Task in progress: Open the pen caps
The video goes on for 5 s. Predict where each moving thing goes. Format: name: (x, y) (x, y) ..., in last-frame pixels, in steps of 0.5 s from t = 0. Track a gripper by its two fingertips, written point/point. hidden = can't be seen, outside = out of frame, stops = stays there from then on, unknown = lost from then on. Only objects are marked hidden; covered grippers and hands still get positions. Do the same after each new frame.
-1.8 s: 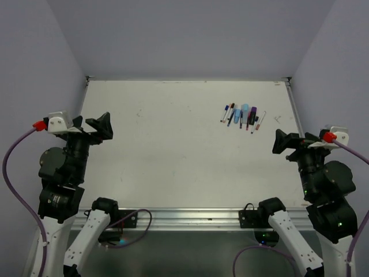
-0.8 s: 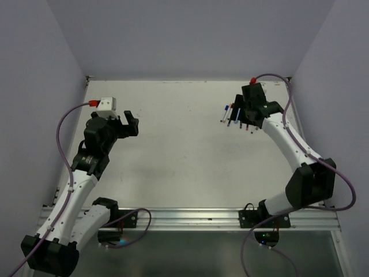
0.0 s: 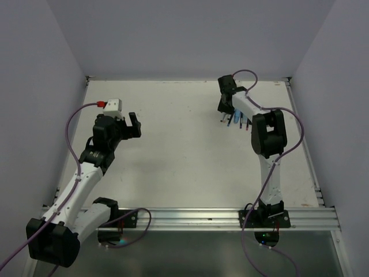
white marker with blue end: (224, 114) (209, 121) (194, 128) (181, 134) (175, 136) (172, 135) (171, 135) (170, 134) (170, 132) stops
blue marker cap: hidden hidden hidden (177, 124) (171, 125) (169, 125) (168, 125) (167, 124) (167, 122) (167, 120) (164, 121)
robot's left gripper: (119, 124)/(140, 123) (119, 125)/(140, 124) (133, 123)/(152, 122) (159, 124)/(172, 120) (164, 125)/(175, 121) (167, 122)/(173, 120) (169, 121)/(170, 121) (168, 120)/(168, 120) (168, 117)/(168, 117) (166, 115)/(167, 115) (163, 112)/(163, 111)
robot's right gripper: (223, 112)/(227, 113) (223, 113)/(225, 114) (208, 126)/(208, 126) (179, 133)/(179, 133) (173, 133)/(173, 133) (171, 133)/(171, 133) (169, 133)/(171, 133) (167, 133)/(169, 132) stops

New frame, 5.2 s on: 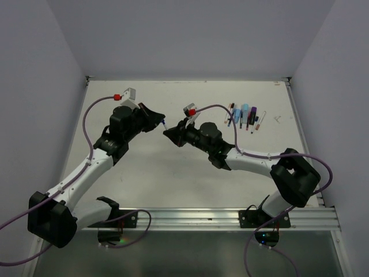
white marker with blue end: (168, 131) (173, 143) (182, 160) hidden hidden (179, 148) stops
blue marker cap: (163, 121) (150, 105) (130, 81) (135, 103) (149, 137) (152, 144) stops
white marker with orange end: (227, 114) (227, 114) (227, 114) (227, 114) (227, 114) (227, 114) (227, 114) (227, 114) (227, 114) (226, 113) (215, 116)
robot's left gripper: (160, 114)/(161, 113) (161, 115)/(161, 115) (114, 68)/(115, 68) (138, 95)/(138, 94) (152, 137)/(153, 137) (153, 142)/(158, 141) (150, 143)/(160, 141) (139, 128)/(158, 124) (124, 129)/(144, 127) (123, 129)/(143, 127) (130, 128)/(149, 126)
robot's right gripper: (165, 134)/(166, 134) (166, 136)/(167, 136) (181, 171)/(181, 171) (178, 151)/(179, 150) (178, 146)/(179, 146) (175, 148)/(182, 148) (179, 137)/(193, 137) (216, 114)/(226, 117) (222, 113)/(229, 115) (222, 115)/(228, 116) (220, 118)/(220, 118)

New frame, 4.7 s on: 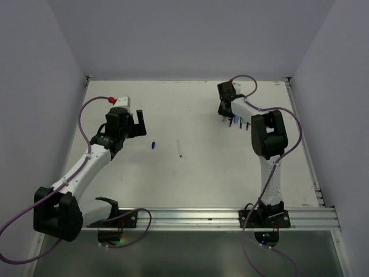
white marker with orange end: (225, 113) (206, 119) (186, 125) (170, 131) (168, 132) (168, 130) (169, 130) (181, 145) (189, 148) (188, 142) (184, 146)
robot's left gripper: (124, 129)/(144, 126) (140, 123)/(157, 120) (157, 118)/(170, 114) (163, 117)/(171, 114) (167, 116)/(168, 115) (167, 115)/(168, 114) (167, 113)/(169, 113) (154, 82)/(155, 82) (148, 79)/(150, 78) (143, 127)/(145, 127) (145, 142)/(147, 142)
robot's right gripper: (224, 115)/(226, 115) (200, 125)/(201, 125) (174, 130)/(174, 130) (170, 132)/(171, 132) (168, 134)/(169, 133) (163, 134)/(169, 131) (164, 132)/(165, 131) (177, 149)/(178, 148) (188, 153)/(189, 152) (185, 146)/(187, 146) (183, 149)/(185, 148)

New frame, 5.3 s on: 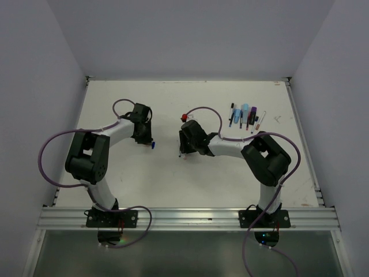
white marker with black end: (231, 113) (231, 113) (231, 113) (231, 113) (230, 113) (218, 115) (184, 125) (177, 132) (176, 132) stops
black marker cap: (232, 106) (232, 106) (232, 106) hidden hidden hidden (179, 114) (174, 121) (172, 122) stops
robot's left gripper: (148, 144)/(151, 143) (148, 144)/(153, 143) (136, 129)/(152, 127) (126, 132)/(146, 130) (126, 130)/(146, 129) (135, 128)/(154, 127) (156, 118)/(170, 115) (167, 118)/(177, 115) (172, 119)/(178, 117) (175, 118)/(176, 118) (173, 115)/(174, 115)
robot's right gripper: (181, 148)/(185, 148) (183, 146)/(191, 145) (217, 116)/(227, 118) (226, 112)/(233, 114) (227, 112)/(232, 113) (222, 118)/(222, 118) (183, 125)/(183, 125) (177, 131)/(177, 131) (176, 132)/(176, 131) (173, 133)/(176, 131) (169, 132)/(175, 129)

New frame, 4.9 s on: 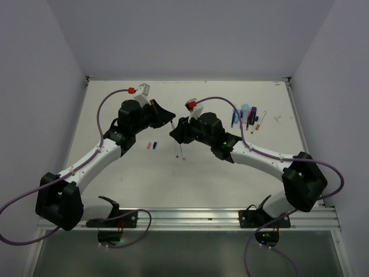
white marker with black end: (174, 130) (174, 130) (174, 130) (174, 129) (175, 130) (173, 134) (178, 162) (178, 153) hidden (172, 151) (171, 151)
black marker cap: (171, 120) (171, 120) (171, 120) (171, 119) (171, 119) (162, 113) (133, 79) (142, 89) (158, 136) (159, 144) (159, 147)
robot's left gripper: (173, 115)/(174, 115) (173, 115)/(174, 115) (173, 115)/(174, 115) (173, 114)/(174, 114) (172, 113)/(173, 113) (167, 110)/(168, 110) (135, 74)/(136, 74) (139, 77)/(140, 76) (160, 135)/(162, 135) (160, 143)/(162, 143) (159, 146)/(163, 146)
robot's right gripper: (170, 133)/(175, 130) (170, 127)/(172, 126) (170, 127)/(172, 126) (170, 129)/(171, 128) (170, 131)/(171, 130) (167, 130)/(167, 129) (174, 159)/(175, 159) (177, 158)/(178, 157) (172, 146)/(173, 146) (172, 151)/(173, 151) (171, 150)/(173, 150)

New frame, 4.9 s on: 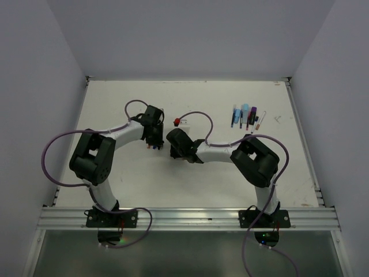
slim dark blue pen: (234, 117) (234, 117) (234, 117) (234, 117) (234, 117) (234, 117) (233, 116) (220, 124) (195, 129) (171, 132) (170, 133)
robot's left gripper: (159, 145)/(163, 145) (159, 144)/(164, 144) (157, 139)/(165, 139) (131, 116)/(152, 113) (113, 129)/(134, 126) (114, 126)/(135, 122) (116, 126)/(137, 123) (123, 126)/(143, 124) (153, 121)/(167, 119) (162, 117)/(172, 115) (165, 116)/(170, 115)
robot's right gripper: (171, 150)/(173, 150) (170, 149)/(173, 149) (171, 135)/(180, 134) (224, 112)/(234, 114) (230, 111)/(235, 112) (230, 114)/(234, 115) (229, 116)/(233, 117) (226, 118)/(227, 118) (181, 128)/(181, 128) (170, 131)/(170, 131) (169, 132)/(169, 131)

